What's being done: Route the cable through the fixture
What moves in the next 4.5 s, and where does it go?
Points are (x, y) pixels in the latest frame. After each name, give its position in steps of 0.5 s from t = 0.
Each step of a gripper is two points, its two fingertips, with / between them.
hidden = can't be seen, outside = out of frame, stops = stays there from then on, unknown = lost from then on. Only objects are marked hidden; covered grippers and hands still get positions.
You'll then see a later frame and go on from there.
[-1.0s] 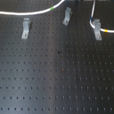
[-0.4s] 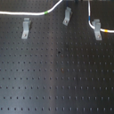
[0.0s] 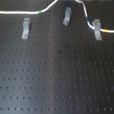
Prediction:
white cable with colored bands: (57, 1) (65, 1) (66, 1) (66, 2) (64, 3) (65, 5) (66, 5) (67, 6) (67, 6) (68, 6)
robot gripper: outside outside outside outside (65, 2)/(63, 2) (66, 5)/(64, 4) (67, 5)/(65, 5) (69, 6)/(67, 5) (69, 6)/(67, 5) (70, 5)/(68, 4)

